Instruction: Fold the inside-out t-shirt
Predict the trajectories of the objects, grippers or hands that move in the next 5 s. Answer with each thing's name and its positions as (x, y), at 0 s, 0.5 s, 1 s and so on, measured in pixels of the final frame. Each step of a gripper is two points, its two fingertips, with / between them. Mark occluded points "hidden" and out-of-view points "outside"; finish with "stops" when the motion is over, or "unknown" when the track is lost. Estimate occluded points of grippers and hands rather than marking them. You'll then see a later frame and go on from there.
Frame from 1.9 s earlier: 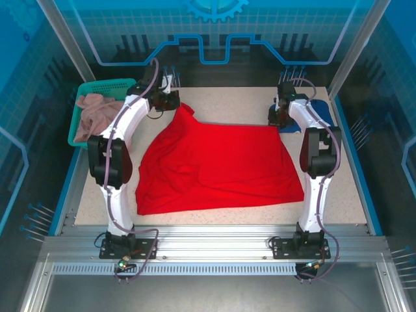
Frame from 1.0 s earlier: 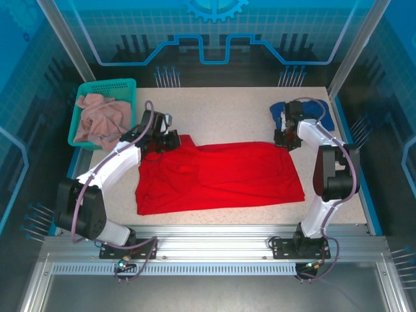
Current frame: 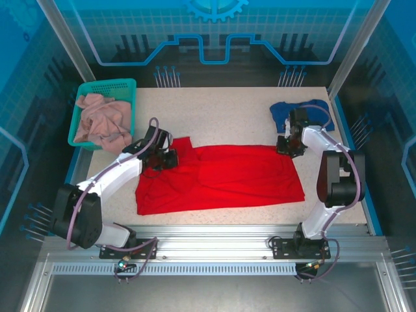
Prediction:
robot's left gripper: (175, 162)/(175, 162) (175, 166)/(176, 166) (176, 166)/(176, 166) (177, 177)/(177, 177) (169, 171)/(180, 169) (165, 150)/(176, 146) (169, 148)/(176, 146) (171, 146)/(172, 145) (165, 147)/(167, 147) (164, 149)/(167, 148) (160, 149)/(163, 148)
robot's right gripper: (281, 153)/(282, 153) (281, 155)/(282, 155) (284, 152)/(284, 152) (283, 157)/(285, 157) (282, 149)/(292, 151) (255, 148)/(265, 148) (254, 146)/(264, 146) stops

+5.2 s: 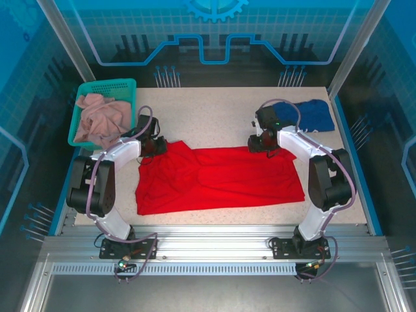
robot's left gripper: (160, 150)/(162, 149) (158, 150)/(168, 147) (163, 147)/(168, 146) (164, 145)/(167, 144) (162, 147)/(162, 147) (160, 155)/(160, 155) (161, 156)/(161, 155) (161, 156)/(161, 156) (161, 156)/(162, 156) (161, 156)/(161, 156) (159, 161)/(159, 161)
robot's right gripper: (253, 148)/(262, 147) (253, 148)/(261, 147) (252, 149)/(261, 148) (252, 150)/(261, 148) (252, 150)/(261, 149) (234, 153)/(243, 150) (175, 189)/(180, 181) (173, 183)/(178, 177) (177, 179)/(177, 179) (178, 178)/(178, 178) (183, 186)/(183, 186)

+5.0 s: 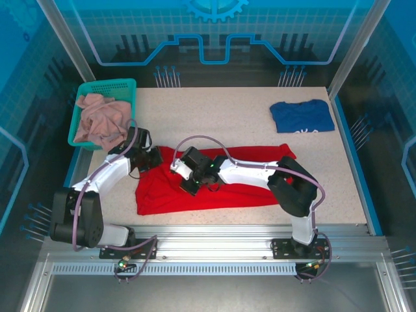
robot's left gripper: (159, 161)/(159, 161) (157, 170)/(157, 170) (150, 164)/(160, 159) (158, 153)/(164, 150) (157, 149)/(162, 146) (153, 147)/(163, 142) (167, 154)/(176, 148) (165, 160)/(173, 153) (170, 155)/(179, 149) (168, 169)/(178, 163) (137, 173)/(155, 161)
robot's right gripper: (183, 186)/(183, 186) (184, 186)/(185, 186) (185, 186)/(188, 181) (181, 185)/(185, 180) (184, 192)/(185, 190) (183, 187)/(185, 185) (196, 163)/(200, 162) (204, 164)/(208, 164) (204, 164)/(208, 164) (211, 153)/(217, 153) (228, 160)/(240, 157)

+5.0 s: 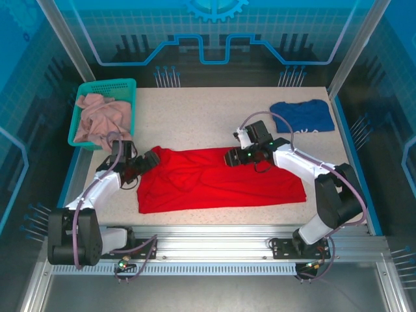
red t-shirt: (218, 178) (218, 178) (218, 178) (223, 178) (225, 178) (215, 175) (197, 171) (188, 172) (184, 170) (176, 167) (178, 167)
robot's left gripper: (137, 173)/(155, 161) (140, 179)/(159, 168) (145, 177)/(162, 169) (161, 173)/(175, 168) (174, 175)/(179, 174) (163, 168)/(163, 168) (141, 160)/(141, 159) (134, 157)/(135, 157) (136, 156)/(137, 156) (129, 148)/(130, 148) (134, 149)/(134, 149)
robot's right gripper: (227, 160)/(240, 157) (223, 162)/(235, 159) (222, 162)/(234, 159) (222, 164)/(234, 161) (222, 165)/(234, 162) (234, 160)/(247, 158) (245, 154)/(259, 153) (229, 161)/(240, 160) (229, 162)/(239, 161) (227, 163)/(236, 162) (225, 165)/(233, 164)

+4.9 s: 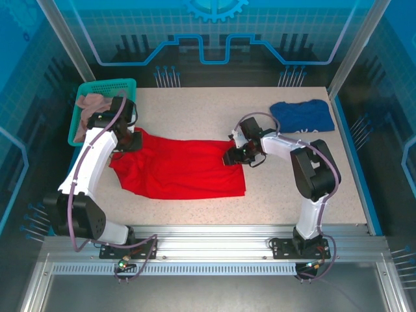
red t-shirt: (176, 166) (187, 168) (192, 168) (197, 169) (201, 169) stops
robot's left gripper: (132, 148)/(132, 148) (147, 150)/(148, 150) (162, 151)/(163, 151) (172, 151)/(172, 151) (177, 152)/(178, 152) (194, 161)/(201, 158) (235, 162)/(247, 158) (166, 173)/(181, 164) (172, 181)/(183, 173) (190, 180)/(197, 176) (225, 186)/(232, 186)
robot's right gripper: (225, 163)/(233, 163) (225, 165)/(233, 165) (225, 165)/(233, 165) (225, 165)/(233, 165) (225, 165)/(233, 165) (228, 162)/(237, 161) (257, 158)/(269, 159) (212, 161)/(227, 154) (193, 160)/(202, 152) (209, 150)/(215, 147) (228, 145)/(235, 145)

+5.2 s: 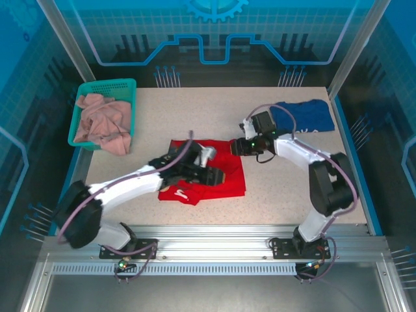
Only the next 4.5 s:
robot's left gripper: (213, 178)/(223, 179) (173, 183)/(184, 178) (192, 181)/(193, 181) (240, 185)/(246, 188) (222, 165)/(234, 171) (200, 153)/(213, 152) (205, 152)/(212, 151) (213, 142)/(213, 142) (216, 140)/(216, 139) (230, 136)/(235, 134)
robot's right gripper: (233, 151)/(241, 150) (228, 159)/(236, 158) (229, 159)/(238, 158) (249, 157)/(258, 157) (245, 173)/(256, 173) (235, 192)/(245, 190) (229, 185)/(232, 184) (229, 174)/(230, 174) (240, 174)/(242, 174) (245, 176)/(250, 176)

